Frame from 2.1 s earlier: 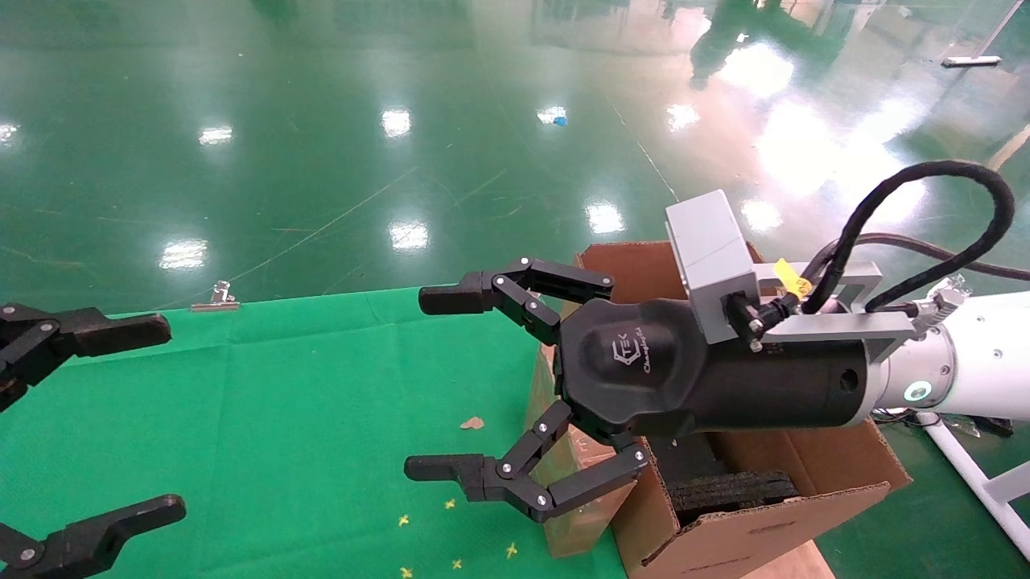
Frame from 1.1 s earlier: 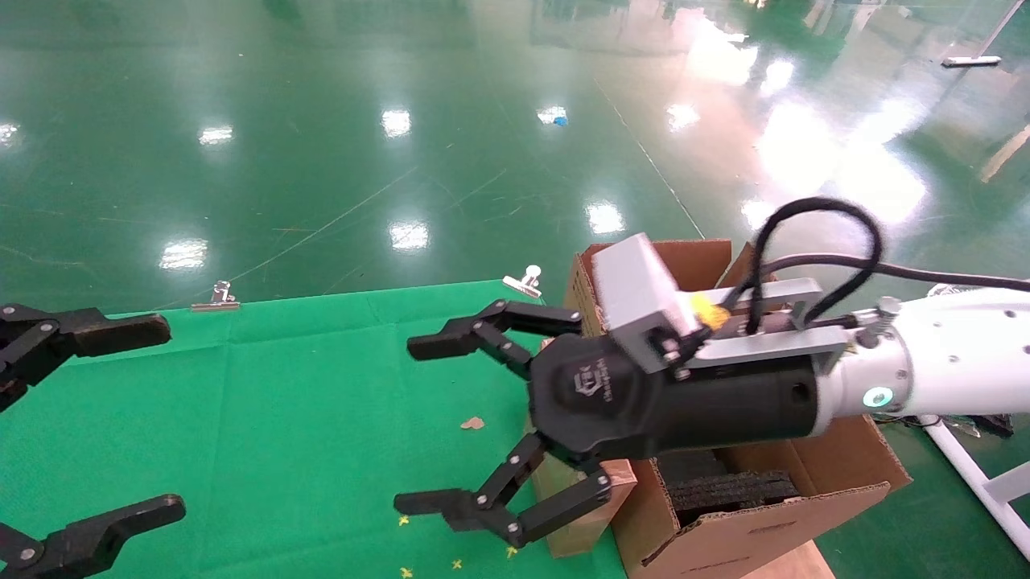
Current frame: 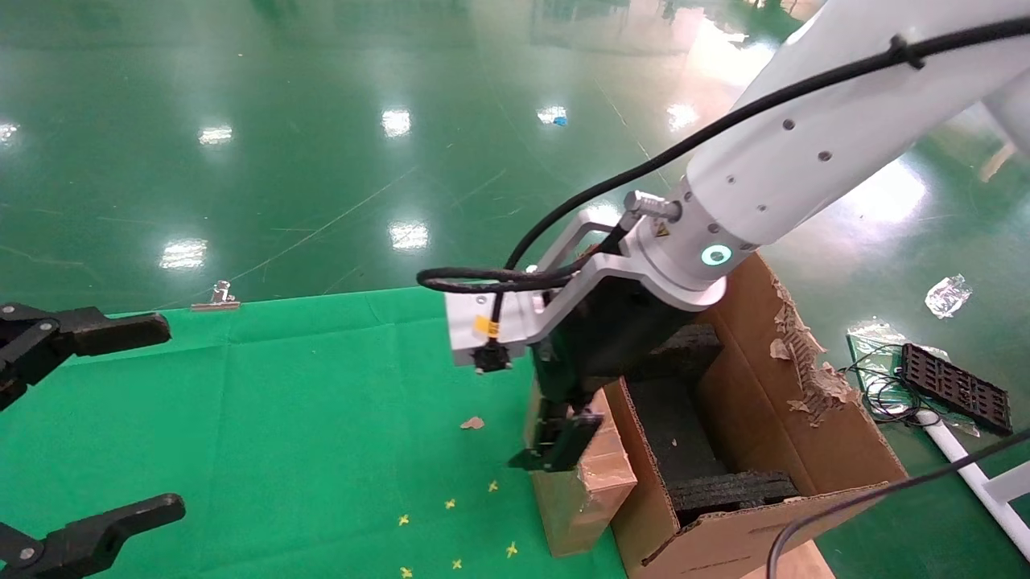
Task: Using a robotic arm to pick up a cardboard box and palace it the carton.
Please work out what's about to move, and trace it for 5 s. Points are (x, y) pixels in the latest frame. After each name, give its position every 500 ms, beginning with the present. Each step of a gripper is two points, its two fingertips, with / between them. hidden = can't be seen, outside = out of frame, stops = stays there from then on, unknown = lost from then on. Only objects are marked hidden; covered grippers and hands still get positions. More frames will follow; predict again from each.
small brown cardboard box: (576, 445) (576, 445) (576, 445) (576, 445) (576, 445) (576, 445) (563, 419) (541, 375) (616, 322) (754, 264) (778, 327)
robot's right gripper: (498, 470)/(480, 385) (551, 469)/(534, 390) (549, 451)/(547, 375) (541, 418)/(587, 372) (538, 425)/(594, 395) (538, 442)/(592, 413) (548, 453)/(589, 431) (542, 413)/(562, 404) (595, 188)/(608, 184) (745, 218)/(758, 214) (765, 320)/(777, 318)

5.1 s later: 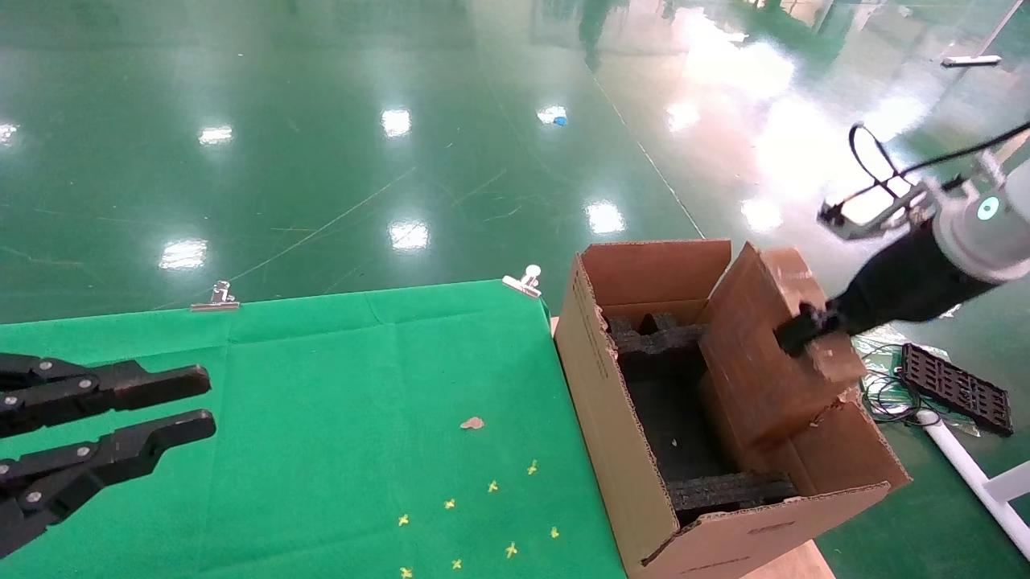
small brown cardboard box: (777, 346) (770, 368) (762, 391) (755, 409) (749, 412) (746, 413) (746, 414) (740, 419) (731, 420) (723, 421) (719, 421)
robot's right gripper: (768, 334)/(780, 332) (777, 372)/(789, 370) (764, 401)/(775, 398) (738, 425)/(747, 423) (728, 430)/(736, 427) (731, 426)/(746, 421) (722, 425)/(755, 414) (711, 389)/(756, 374) (709, 252)/(760, 235) (690, 217)/(739, 196) (561, 279)/(598, 253)

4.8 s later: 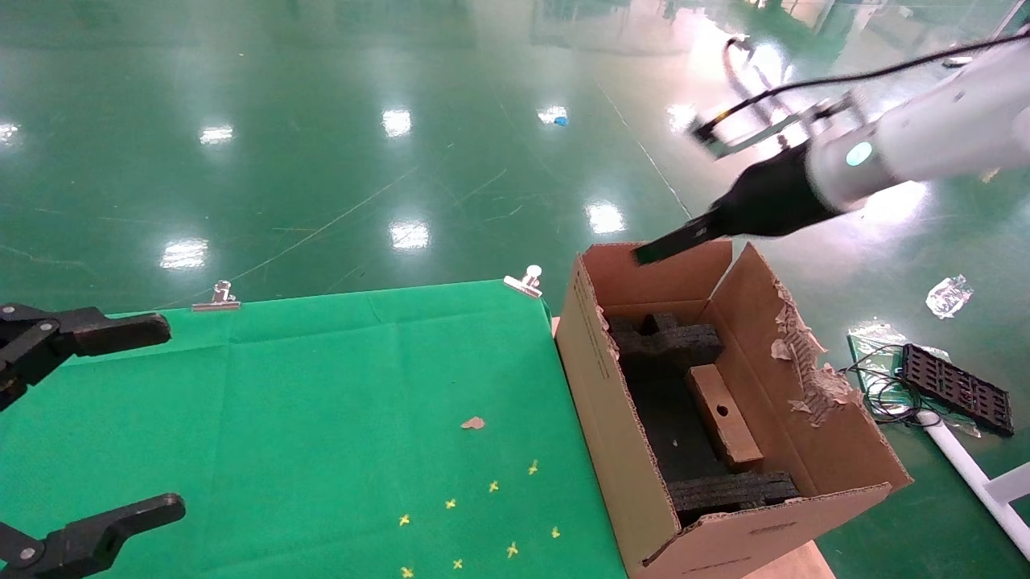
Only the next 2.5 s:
robot's right gripper: (613, 254)/(654, 232) (499, 308)/(532, 274) (427, 345)/(455, 288) (395, 403)/(414, 298) (393, 470)/(404, 319) (394, 459)/(405, 315)

